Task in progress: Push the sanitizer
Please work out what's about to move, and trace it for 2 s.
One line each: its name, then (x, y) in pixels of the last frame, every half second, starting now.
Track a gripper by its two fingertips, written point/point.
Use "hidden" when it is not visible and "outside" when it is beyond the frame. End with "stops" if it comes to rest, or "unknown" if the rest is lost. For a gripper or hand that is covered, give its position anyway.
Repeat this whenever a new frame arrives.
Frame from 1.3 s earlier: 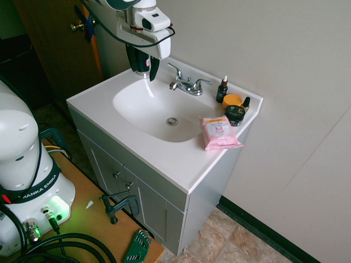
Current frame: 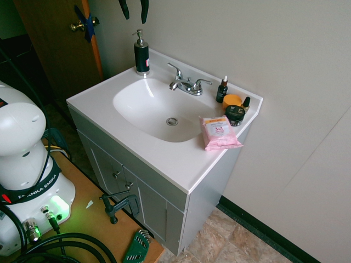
gripper: (146, 21)/(129, 16) (143, 17)/(132, 14) (140, 21)/(137, 20) (142, 26)/(142, 26) (143, 27)/(143, 27)

